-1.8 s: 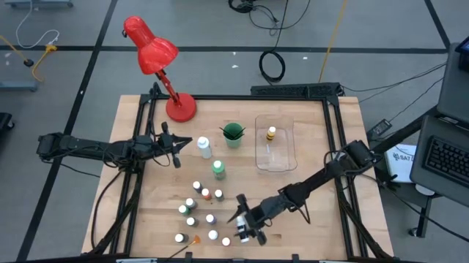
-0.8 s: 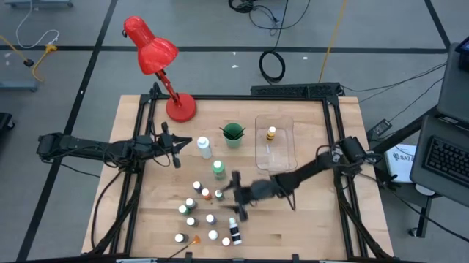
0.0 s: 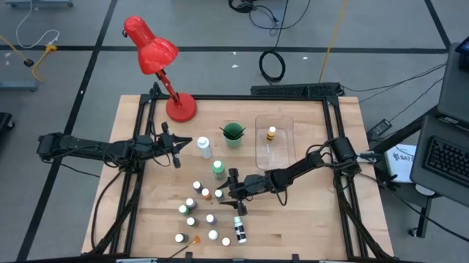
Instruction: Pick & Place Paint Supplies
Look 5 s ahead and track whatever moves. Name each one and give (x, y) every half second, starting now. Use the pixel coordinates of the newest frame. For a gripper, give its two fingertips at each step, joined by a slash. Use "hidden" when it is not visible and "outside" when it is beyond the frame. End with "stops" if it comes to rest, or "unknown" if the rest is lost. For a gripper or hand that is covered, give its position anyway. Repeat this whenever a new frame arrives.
small dark green paint bottle: (219, 195) (220, 196) (225, 197) (273, 143) (281, 133) (280, 130) stops
robot's right gripper: (219, 202)/(217, 189) (217, 200)/(216, 190) (221, 203)/(219, 197) (271, 139)/(273, 133) (280, 130)/(283, 126) (278, 125)/(281, 122) (276, 123)/(280, 120) (278, 124)/(282, 121) (278, 124)/(282, 119) (276, 123)/(281, 118) (263, 133)/(267, 125)

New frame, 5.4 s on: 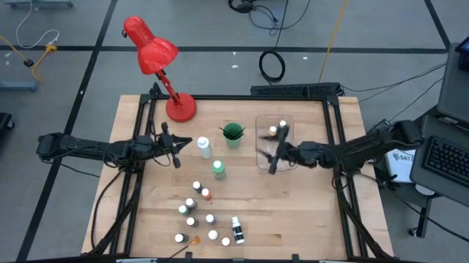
large light green paint bottle: (218, 170) (218, 170) (218, 170) (218, 170) (218, 170) (218, 170) (219, 169) (247, 137) (261, 124) stops
robot's right gripper: (254, 146)/(258, 136) (271, 143)/(272, 140) (238, 172)/(238, 159) (209, 175)/(212, 160) (212, 169)/(216, 154) (214, 167)/(217, 159) (215, 167)/(216, 161) (242, 138)/(245, 132) (262, 117)/(266, 113) (264, 115)/(267, 111) (259, 116)/(264, 112)

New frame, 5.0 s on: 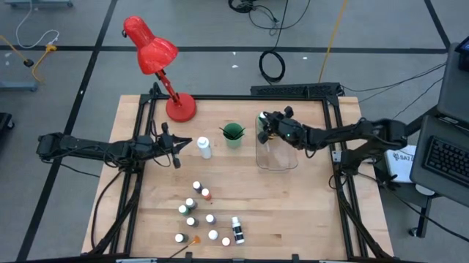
large white paint bottle: (204, 148) (204, 148) (204, 148) (204, 148) (204, 148) (204, 148) (204, 148) (205, 148) (205, 148) (210, 144) (238, 138)
robot's right gripper: (259, 116)/(264, 112) (256, 117)/(263, 110) (242, 132)/(247, 122) (233, 143)/(236, 132) (204, 144)/(207, 131) (197, 140)/(201, 127) (197, 140)/(202, 128) (200, 145)/(203, 133) (200, 144)/(203, 135) (199, 144)/(200, 139) (245, 136)/(247, 130)

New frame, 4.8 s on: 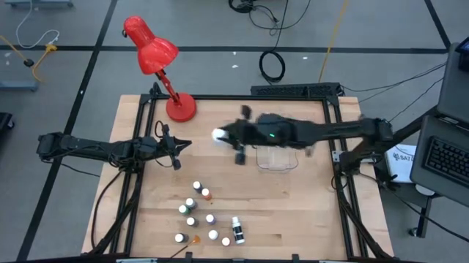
large white paint bottle: (219, 137) (266, 140) (265, 139) stops
robot's right gripper: (218, 135)/(219, 129) (265, 137)/(268, 131) (263, 137)/(266, 132) (264, 134)/(267, 130) (259, 135)/(264, 127) (258, 139)/(264, 126) (259, 203)/(254, 188) (238, 241)/(231, 226) (225, 238)/(222, 222) (230, 248)/(225, 232) (226, 251)/(221, 236)

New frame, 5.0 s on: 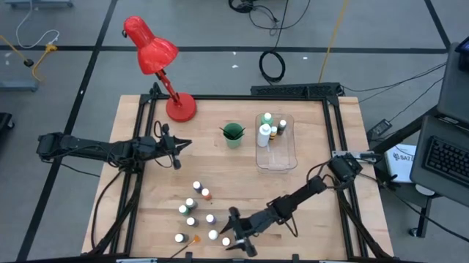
small red paint bottle: (226, 242) (226, 241) (233, 224) (264, 176) (281, 142) (277, 138) (273, 136) stops
robot's right gripper: (226, 251)/(221, 236) (226, 250)/(221, 238) (225, 245)/(223, 239) (271, 166)/(273, 160) (279, 138)/(282, 135) (275, 135)/(278, 132) (269, 132)/(272, 129) (266, 134)/(270, 129) (264, 134)/(271, 126) (229, 181)/(229, 168) (206, 186)/(207, 174)

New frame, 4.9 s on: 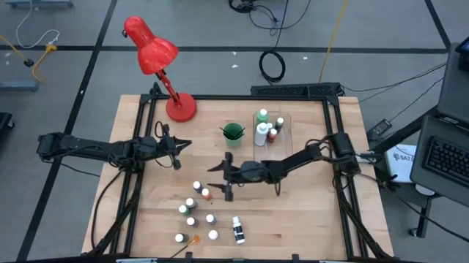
robot's left gripper: (192, 141)/(192, 143) (192, 141)/(192, 143) (192, 141)/(192, 143) (192, 141)/(192, 143) (192, 141)/(192, 142) (192, 140)/(192, 141) (193, 169)/(192, 170) (190, 176)/(188, 180) (194, 173)/(189, 185) (197, 179)/(193, 192) (201, 179)/(198, 193)
robot's right gripper: (207, 183)/(208, 171) (206, 196)/(205, 184) (207, 196)/(206, 184) (207, 197)/(206, 184) (209, 193)/(208, 179) (262, 170)/(263, 165) (273, 163)/(273, 162) stops

